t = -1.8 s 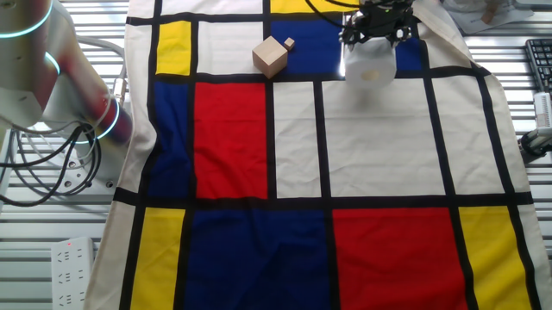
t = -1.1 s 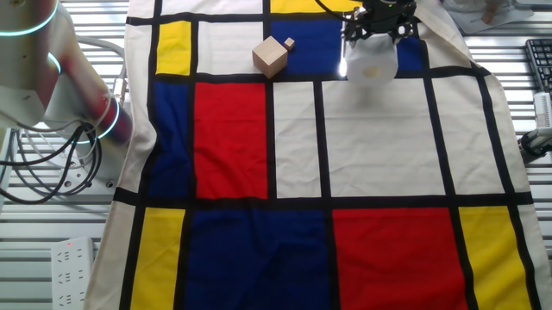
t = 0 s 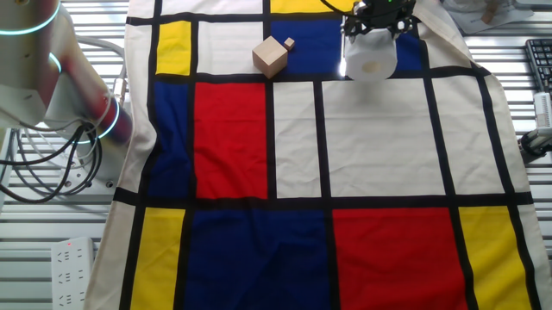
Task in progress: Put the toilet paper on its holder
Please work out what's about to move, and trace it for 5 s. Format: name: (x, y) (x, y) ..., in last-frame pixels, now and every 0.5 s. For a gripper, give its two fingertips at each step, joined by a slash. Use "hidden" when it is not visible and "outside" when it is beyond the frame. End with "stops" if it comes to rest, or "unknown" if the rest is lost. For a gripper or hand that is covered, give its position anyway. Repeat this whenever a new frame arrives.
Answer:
gripper: (352, 42)/(388, 40) (353, 40)/(389, 38) (351, 42)/(386, 40) (351, 41)/(386, 39) (352, 37)/(387, 36) stops

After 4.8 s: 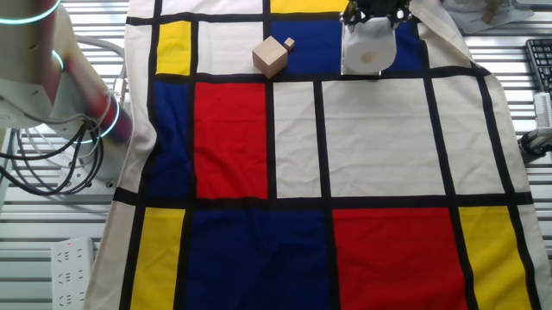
white toilet paper roll: (371, 45) (372, 44) (371, 43) (369, 40) (368, 39) (367, 38) (366, 37) (364, 35) (364, 34) stops
gripper: (352, 32)/(388, 30) (352, 33)/(387, 28) (352, 33)/(387, 29) (351, 29)/(386, 26) (349, 28)/(384, 26) (349, 27)/(384, 25) (348, 25)/(383, 23) (347, 23)/(382, 22) (347, 22)/(381, 21) stops

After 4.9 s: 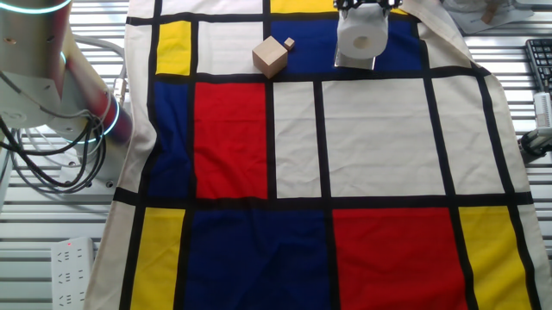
white toilet paper roll: (362, 30) (361, 29) (360, 28) (360, 27) (359, 26) (358, 26) (357, 25) (356, 23) (356, 23) stops
gripper: (345, 18)/(380, 17) (344, 17)/(379, 16) (343, 16)/(378, 15) (343, 15)/(378, 15) (342, 14)/(377, 14) (342, 13)/(377, 13) (341, 12)/(376, 11) (340, 11)/(375, 10) stops

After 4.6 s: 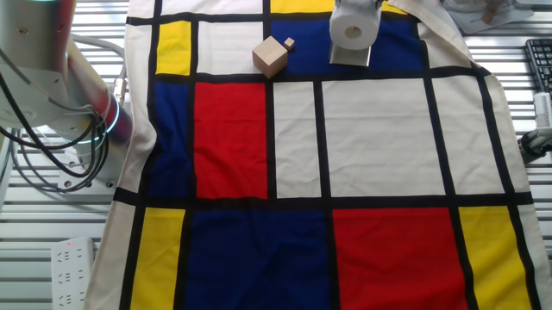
gripper: (339, 8)/(373, 9) (338, 7)/(373, 8) (337, 6)/(372, 8) (336, 4)/(370, 7) (336, 3)/(370, 6) (336, 2)/(370, 5) (337, 3)/(370, 5) (337, 4)/(370, 5) (335, 3)/(372, 4) (338, 5)/(380, 6) (351, 15)/(396, 21)

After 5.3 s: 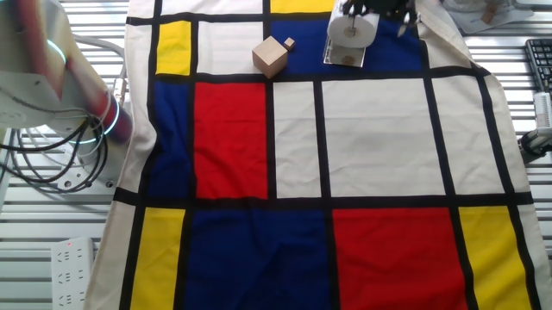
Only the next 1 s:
gripper: (350, 31)/(396, 40) (336, 61)/(370, 78) (320, 71)/(343, 99)

